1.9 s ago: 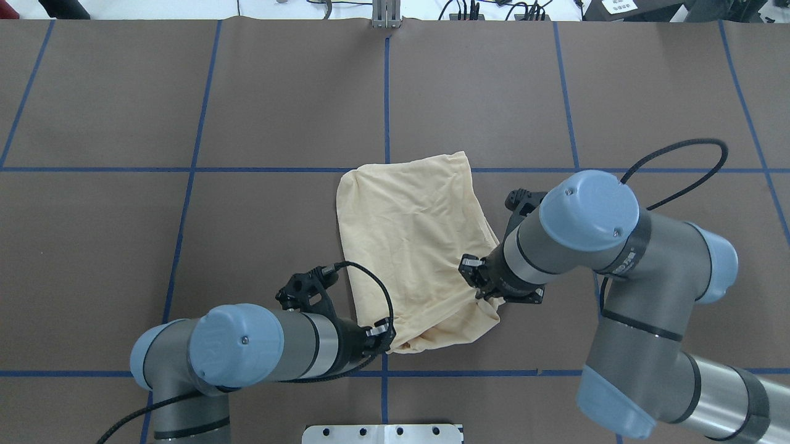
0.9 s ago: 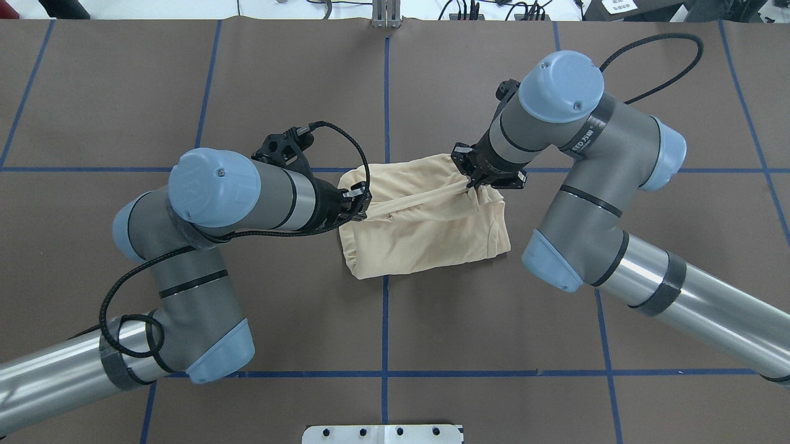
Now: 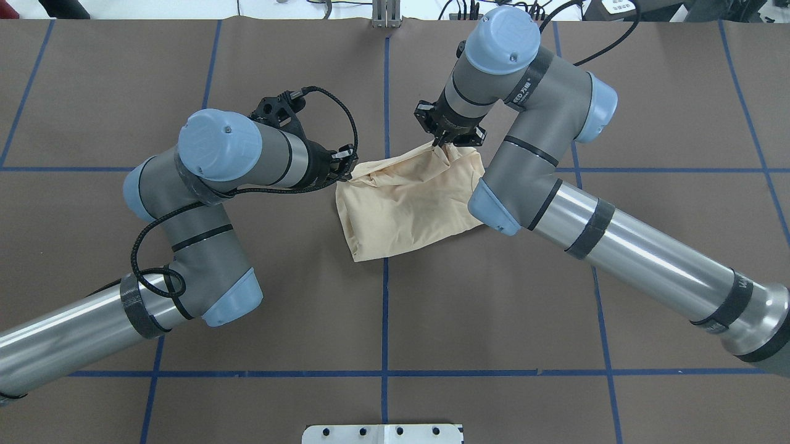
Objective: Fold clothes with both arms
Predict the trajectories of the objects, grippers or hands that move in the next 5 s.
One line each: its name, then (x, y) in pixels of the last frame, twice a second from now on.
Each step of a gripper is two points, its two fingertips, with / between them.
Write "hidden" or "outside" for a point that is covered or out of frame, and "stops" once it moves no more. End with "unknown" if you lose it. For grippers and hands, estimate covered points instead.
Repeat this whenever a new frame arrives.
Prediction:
robot's left gripper: (346, 175)/(347, 174) (343, 177)/(344, 177) (347, 176)/(348, 175) (334, 169)/(350, 160) (294, 168)/(334, 147) (282, 169)/(323, 150) (277, 169)/(318, 151) (273, 164)/(314, 145) (268, 158)/(310, 139) (262, 149)/(303, 129) (254, 142)/(295, 122)
robot's right gripper: (436, 142)/(438, 142) (435, 141)/(437, 142) (429, 142)/(431, 143) (418, 132)/(437, 140) (403, 139)/(445, 155) (392, 201)/(436, 204) (387, 199)/(430, 192) (375, 184)/(416, 177) (362, 151)/(403, 145) (359, 144)/(400, 138) (358, 157)/(398, 151)

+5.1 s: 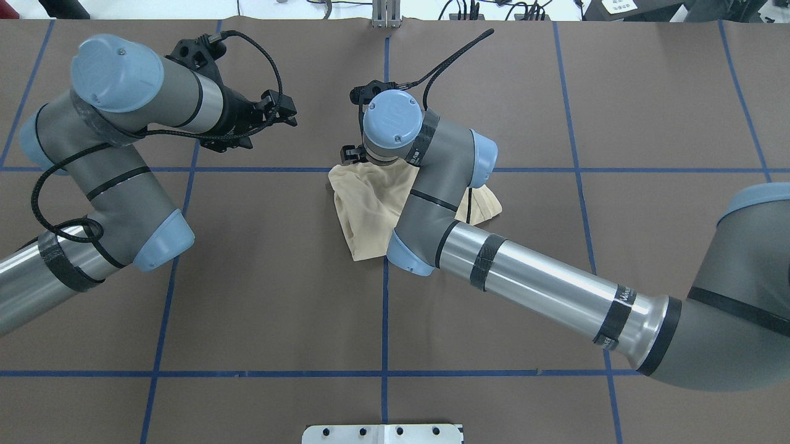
robot's left gripper: (252, 143)/(293, 122) (250, 142)/(290, 122) (217, 142)/(259, 128) (104, 124)/(150, 127) outside/(9, 102) outside outside outside outside outside outside
robot's right gripper: (358, 160)/(398, 153) (350, 152)/(391, 146) (366, 124)/(409, 119) (457, 94)/(503, 92) (596, 95)/(643, 81) (720, 121)/(765, 106) (786, 144)/outside outside outside outside outside

